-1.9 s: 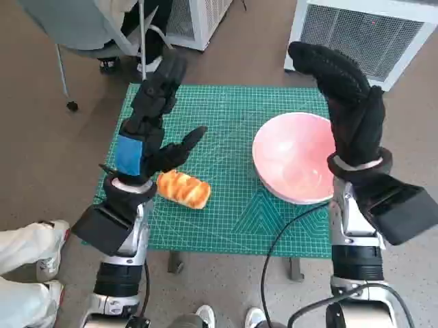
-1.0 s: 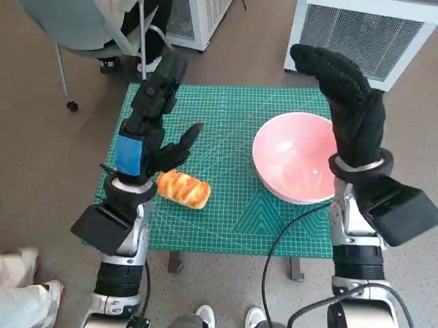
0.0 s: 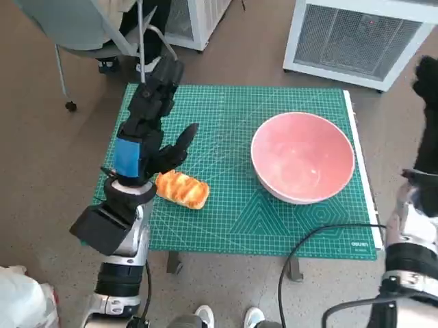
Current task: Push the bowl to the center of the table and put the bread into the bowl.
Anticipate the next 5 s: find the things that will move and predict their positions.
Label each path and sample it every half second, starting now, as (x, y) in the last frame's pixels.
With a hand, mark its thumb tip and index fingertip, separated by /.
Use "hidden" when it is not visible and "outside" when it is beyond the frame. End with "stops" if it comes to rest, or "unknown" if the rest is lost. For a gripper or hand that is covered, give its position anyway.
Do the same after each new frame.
pink bowl: (303, 158) (303, 158) (298, 159) (293, 159) (286, 160) (272, 158) (257, 156) stops
left robot hand: (197, 124)/(179, 61) (197, 125)/(180, 64) (194, 126)/(178, 64) (192, 127)/(177, 65) (188, 129)/(174, 66) (182, 134)/(166, 71) (175, 138)/(158, 76) (166, 154)/(160, 92) (155, 172)/(164, 112) (145, 191)/(168, 131) (151, 203)/(182, 150)
right robot hand: (437, 102)/(424, 60) (437, 126)/(429, 91) (413, 125)/(397, 102) (389, 123)/(366, 112) (366, 121)/(338, 120) (353, 114)/(325, 113) (341, 107)/(312, 107) (344, 104)/(299, 93) (351, 101)/(286, 77) (358, 98)/(272, 61) (358, 100)/(275, 61)

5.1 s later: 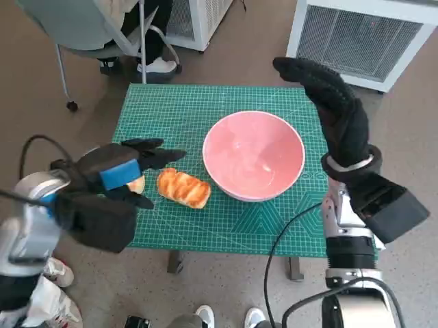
long ridged bread: (183, 189) (183, 189) (183, 189) (185, 189) (188, 191) (170, 182) (178, 152) (204, 107) (218, 111) (229, 126) (238, 151)
left robot hand: (153, 206)/(185, 154) (156, 205)/(186, 159) (163, 203)/(190, 165) (170, 202)/(197, 170) (176, 202)/(204, 174) (159, 195)/(184, 168) (168, 167)/(193, 138) (195, 126)/(221, 90) (209, 128)/(234, 94) (220, 141)/(243, 111) (223, 156)/(251, 107)
right robot hand: (358, 100)/(275, 61) (359, 103)/(278, 64) (362, 106)/(282, 66) (365, 110)/(285, 68) (367, 115)/(287, 70) (365, 118)/(286, 72) (364, 119)/(285, 73) (364, 120)/(285, 74) (365, 119)/(288, 73) (368, 118)/(290, 72) (369, 121)/(291, 75)

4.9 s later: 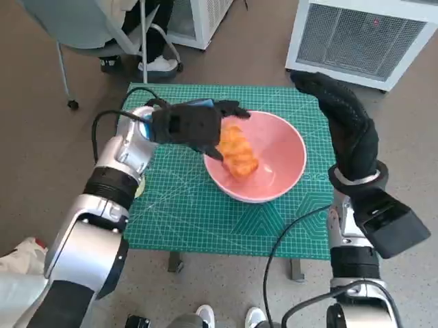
long ridged bread: (235, 150) (248, 153) (248, 153) (250, 162) stops
round bread bun: (129, 180) (129, 180) (129, 180) (129, 180) (129, 180) (129, 180) (129, 180) (129, 180) (132, 179) (151, 136) (202, 106)
left robot hand: (222, 159)/(249, 115) (226, 141)/(257, 77) (164, 140)/(200, 66) (113, 178)/(138, 113) (103, 190)/(123, 128) (110, 198)/(133, 145) (120, 203)/(140, 156) (125, 199)/(144, 160) (127, 197)/(148, 163) (143, 157)/(166, 119) (193, 127)/(222, 85)
right robot hand: (370, 121)/(292, 74) (365, 121)/(287, 75) (370, 121)/(290, 76) (371, 119)/(290, 75) (372, 117)/(290, 74) (374, 115)/(291, 73) stops

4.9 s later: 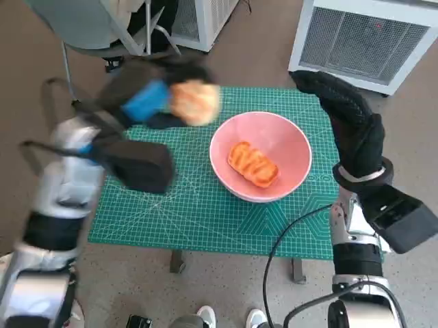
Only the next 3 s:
round bread bun: (194, 101) (238, 124) (262, 140) (261, 145) stops
left robot hand: (185, 124)/(212, 81) (227, 142)/(259, 105) (250, 153)/(289, 115) (250, 152)/(287, 101) (256, 139)/(276, 73) (219, 102)/(206, 12) (177, 102)/(155, 14)
right robot hand: (377, 115)/(292, 74) (381, 114)/(296, 73) (386, 113)/(299, 72) (390, 112)/(303, 70) (398, 111)/(310, 65) (405, 86)/(311, 35) (388, 76)/(294, 25)

